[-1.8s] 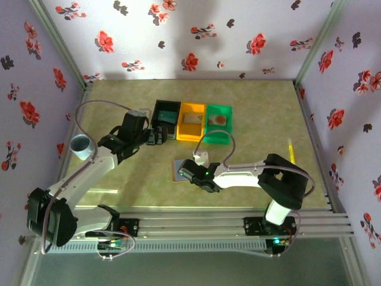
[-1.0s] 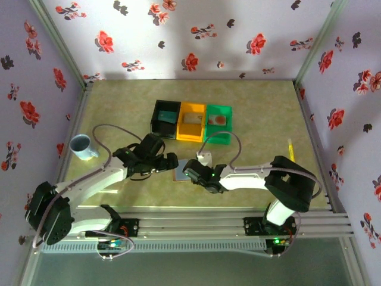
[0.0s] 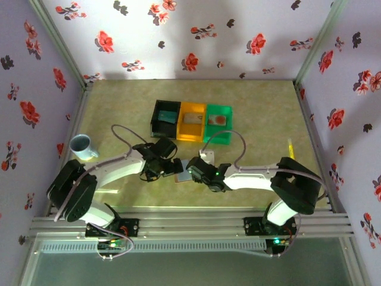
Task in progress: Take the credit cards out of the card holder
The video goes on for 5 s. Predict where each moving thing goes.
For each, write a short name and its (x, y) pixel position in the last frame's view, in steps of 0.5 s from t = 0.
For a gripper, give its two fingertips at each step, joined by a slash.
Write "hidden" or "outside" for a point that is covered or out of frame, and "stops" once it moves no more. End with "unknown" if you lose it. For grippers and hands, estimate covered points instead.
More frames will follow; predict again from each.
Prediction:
robot's left gripper: (158, 177)/(178, 170) (158, 181)/(179, 176) (159, 182)/(179, 178) (158, 183)/(179, 178) (158, 183)/(179, 178) (158, 183)/(179, 178) (158, 183)/(179, 178) (158, 182)/(179, 177) (150, 175)/(170, 167) (141, 178)/(161, 169) (140, 179)/(160, 170)
robot's right gripper: (197, 170)/(206, 170) (199, 171)/(208, 171) (199, 171)/(208, 171) (199, 172)/(207, 172) (198, 172)/(205, 172) (197, 172)/(204, 172) (195, 170)/(201, 171) (191, 170)/(197, 170) (189, 170)/(195, 170) (179, 168)/(187, 168) (176, 170)/(184, 169)

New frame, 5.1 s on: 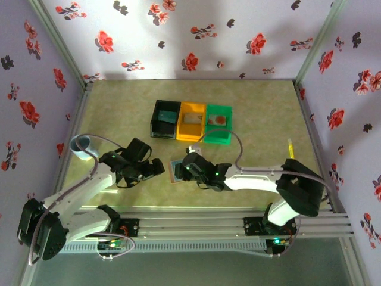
robot's left gripper: (140, 180)/(160, 171) (143, 183)/(163, 174) (147, 186)/(168, 178) (151, 185)/(171, 178) (152, 186)/(172, 178) (152, 187)/(172, 180) stops
robot's right gripper: (178, 169)/(185, 168) (184, 166)/(191, 166) (185, 167)/(190, 167) (183, 169)/(189, 169) (183, 167)/(188, 167) (183, 166)/(189, 166) (180, 164)/(186, 165) (182, 165)/(187, 166) stops

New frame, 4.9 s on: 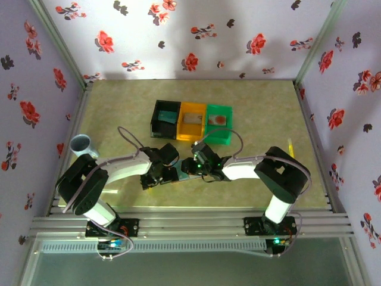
teal credit card: (181, 170) (181, 170) (181, 169) (181, 169) (181, 169) (181, 169) (182, 169) (184, 169) (186, 169) (189, 168) (192, 168)
robot's right gripper: (183, 166)/(187, 167) (183, 167)/(186, 167) (183, 167)/(185, 168) (184, 167)/(185, 167) (184, 167)/(184, 167) (185, 167)/(185, 167) (187, 167)/(187, 167) (189, 167)/(190, 167) (192, 166)/(192, 166) (194, 165)/(194, 166) (196, 165)/(197, 165)

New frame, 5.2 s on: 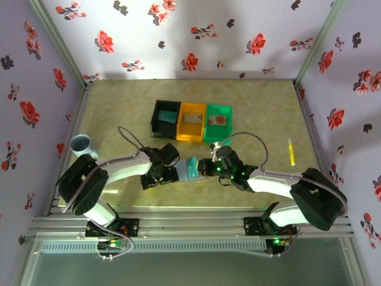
teal credit card: (193, 167) (195, 164) (197, 162) (197, 161) (195, 160) (192, 160) (189, 162) (188, 162) (188, 163) (186, 165) (179, 173)
robot's left gripper: (152, 187)/(173, 181) (157, 183)/(178, 178) (160, 177)/(179, 171) (172, 171)/(185, 165) (179, 166)/(188, 161) (182, 165)/(190, 161) (184, 162)/(190, 158) (185, 162)/(189, 159) (186, 161)/(186, 161) (184, 164)/(184, 163) (178, 171)/(179, 171)
robot's right gripper: (198, 164)/(198, 164) (200, 161)/(201, 161) (203, 159)/(203, 160) (203, 158)/(203, 159) (201, 157)/(202, 157) (199, 156)/(199, 156) (195, 160)/(196, 160) (195, 161)/(195, 161) (195, 161)/(195, 161) (195, 162)/(196, 163) (198, 164)/(204, 163)

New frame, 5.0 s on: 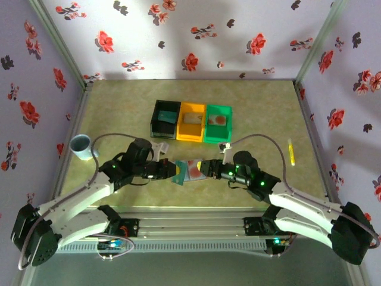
teal credit card: (179, 173) (179, 182) (182, 184) (182, 185) (182, 186) (186, 177) (191, 164) (192, 160) (191, 160) stops
robot's left gripper: (178, 171)/(179, 171) (179, 180)/(180, 180) (181, 181)/(182, 181) (183, 183)/(183, 183) (182, 184)/(182, 184) (179, 176)/(183, 180) (171, 168)/(176, 173) (177, 158)/(180, 159) (182, 158)/(184, 159) (184, 159)/(185, 159) (185, 159)/(185, 159)
robot's right gripper: (199, 164)/(204, 163) (191, 171)/(197, 169) (188, 173)/(191, 170) (188, 177)/(189, 175) (188, 178)/(189, 178) (190, 175)/(190, 175) (205, 157)/(205, 157) (203, 155)/(204, 155) stops

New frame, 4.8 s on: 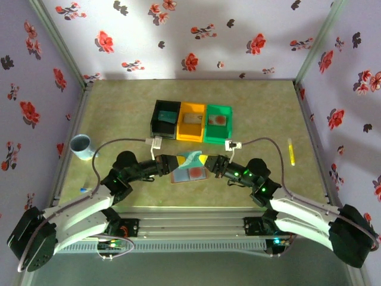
teal credit card: (190, 160) (188, 155) (174, 135) (164, 127) (159, 121) (155, 116) (156, 115) (159, 113) (162, 112) (166, 111) (168, 112)
robot's left gripper: (185, 159)/(185, 159) (183, 154)/(183, 154) (169, 134)/(169, 134) (160, 125)/(161, 125) (154, 121)/(155, 121) (152, 114)/(153, 114) (154, 112)/(154, 112) (157, 111)/(158, 111) (159, 107)/(160, 107) (166, 111)/(166, 111) (166, 110)/(167, 110)
robot's right gripper: (201, 156)/(201, 156) (203, 156)/(209, 154) (212, 152)/(227, 148) (232, 150)/(255, 146) (248, 150)/(273, 146) (250, 153)/(275, 150) (249, 154)/(274, 150) (247, 155)/(271, 150) (245, 155)/(270, 151) (244, 157)/(268, 151) (242, 158)/(266, 152)

